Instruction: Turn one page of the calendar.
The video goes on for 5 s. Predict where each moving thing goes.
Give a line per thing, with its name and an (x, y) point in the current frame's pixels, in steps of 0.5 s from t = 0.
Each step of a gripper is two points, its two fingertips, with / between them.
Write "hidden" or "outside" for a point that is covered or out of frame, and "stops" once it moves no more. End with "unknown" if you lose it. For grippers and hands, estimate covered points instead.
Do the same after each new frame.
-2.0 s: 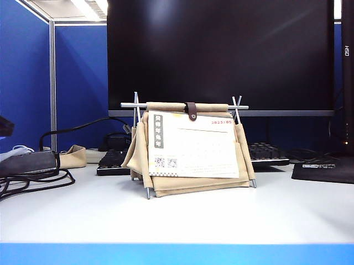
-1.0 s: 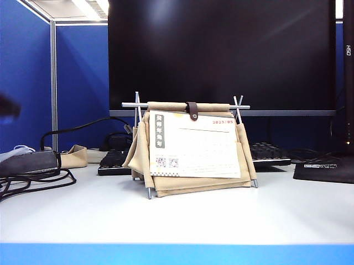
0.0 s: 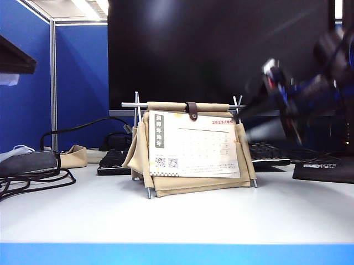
May 2023 calendar page: (193, 145) (193, 145) (188, 144) (180, 143) (180, 142) (180, 142) (175, 142) (172, 140) (164, 132) (168, 113) (171, 93)
beige tent-shaped calendar stand: (190, 148) (190, 148) (189, 148) (188, 148) (188, 148) (188, 147) (183, 147) (181, 147) (170, 148) (175, 146) (180, 145)
robot's left gripper: (19, 78)/(35, 67) (19, 78)/(35, 67) (19, 78)/(35, 67) (19, 79)/(36, 67) (19, 79)/(36, 67) (11, 50)/(36, 31) (5, 31)/(32, 11) (5, 31)/(32, 12) (1, 38)/(28, 21) outside/(27, 28) outside/(26, 34)
robot's right gripper: (233, 113)/(243, 131) (233, 151)/(245, 174) (231, 151)/(243, 174) (209, 162)/(218, 180) (209, 163)/(220, 183) (209, 165)/(222, 185) (203, 163)/(212, 183) (206, 164)/(208, 170) (203, 158)/(203, 158) (205, 112)/(205, 113) (207, 76)/(207, 77)

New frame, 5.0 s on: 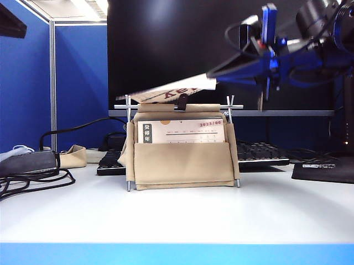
May 2023 calendar page: (171, 93) (191, 80) (211, 87) (235, 99) (242, 89) (240, 82) (229, 93) (229, 93) (229, 93) (234, 92) (241, 92)
beige tent-shaped calendar stand: (180, 145) (203, 145) (218, 144) (254, 144) (262, 145) stops
robot's left gripper: outside/(26, 34) (0, 51)/(26, 39) (4, 54)/(28, 41) (7, 55)/(29, 41) (5, 63)/(27, 49) (5, 71)/(26, 56) (5, 73)/(26, 57) (5, 68)/(26, 54) (8, 60)/(30, 43) (9, 59)/(30, 42) (11, 60)/(31, 40)
robot's right gripper: (207, 75)/(207, 76) (211, 49)/(211, 50) (222, 60)/(223, 60) (230, 80)/(239, 86) (260, 58)/(274, 68) (261, 44)/(278, 56) (264, 44)/(282, 59) outside/(243, 16) (211, 64)/(224, 76) (211, 63)/(224, 71) (269, 83)/(283, 90)

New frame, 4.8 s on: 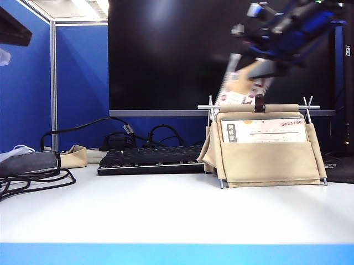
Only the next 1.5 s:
robot's left gripper: (11, 60)/(31, 40) (11, 61)/(32, 40) outside/(0, 9) (15, 103)/(15, 103)
robot's right gripper: (234, 70)/(248, 77) (269, 83)/(283, 90) outside outside

